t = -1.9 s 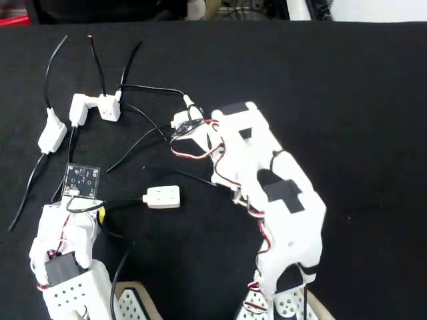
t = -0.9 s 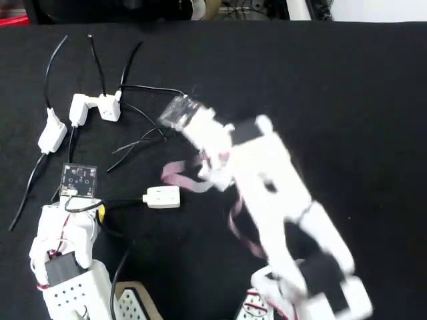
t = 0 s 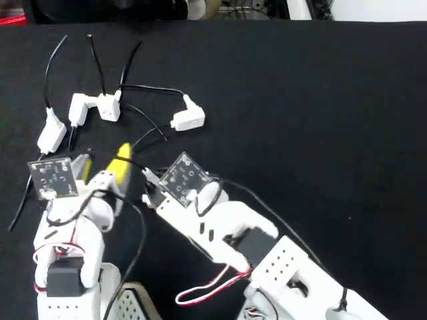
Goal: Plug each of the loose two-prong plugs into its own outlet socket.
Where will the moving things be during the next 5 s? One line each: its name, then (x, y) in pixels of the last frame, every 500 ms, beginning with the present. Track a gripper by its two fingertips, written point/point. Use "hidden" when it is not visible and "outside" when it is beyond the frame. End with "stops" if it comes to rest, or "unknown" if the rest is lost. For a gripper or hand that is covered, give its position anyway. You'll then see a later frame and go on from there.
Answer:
white plug with black cord: (150, 176) (164, 178) (185, 177) (218, 150) (252, 124) (265, 113) (265, 113) (265, 113) (248, 121) (227, 130) (186, 181)
left gripper: (90, 154)/(127, 143) (105, 158)/(139, 158) (81, 170)/(111, 169) (111, 175)/(129, 185) (141, 180)/(146, 202) (160, 184)/(161, 210) (158, 187)/(173, 206) (154, 183)/(178, 193) (127, 175)/(156, 184) (93, 168)/(129, 177) (67, 196)/(102, 200)
right gripper: (146, 183)/(156, 173) (159, 185)/(169, 174) (180, 183)/(190, 173) (215, 157)/(225, 149) (250, 130)/(260, 126) (264, 120)/(274, 117) (264, 120)/(274, 117) (264, 120)/(274, 117) (246, 127)/(257, 123) (225, 137)/(235, 131) (183, 188)/(192, 181)

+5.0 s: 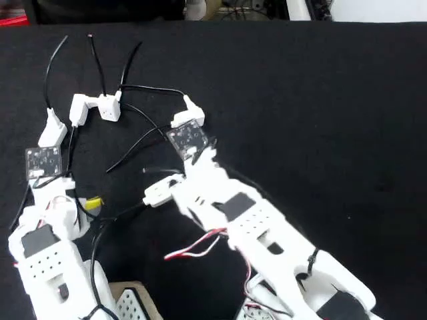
white plug with black cord: (186, 181) (175, 178) (173, 179) (171, 181) (170, 183) stops
left gripper: (67, 196)/(102, 200) (65, 201)/(99, 205) (66, 201)/(99, 205) (68, 202)/(101, 206) (80, 203)/(110, 209) (92, 200)/(118, 206) (94, 194)/(113, 196) (95, 196)/(108, 197) stops
right gripper: (183, 188)/(192, 181) (171, 186)/(180, 179) (169, 187)/(178, 180) (167, 189)/(177, 181) (194, 180)/(209, 170) (251, 175)/(267, 165) (274, 189)/(285, 186) (277, 199)/(287, 196) (279, 203)/(288, 201) stops

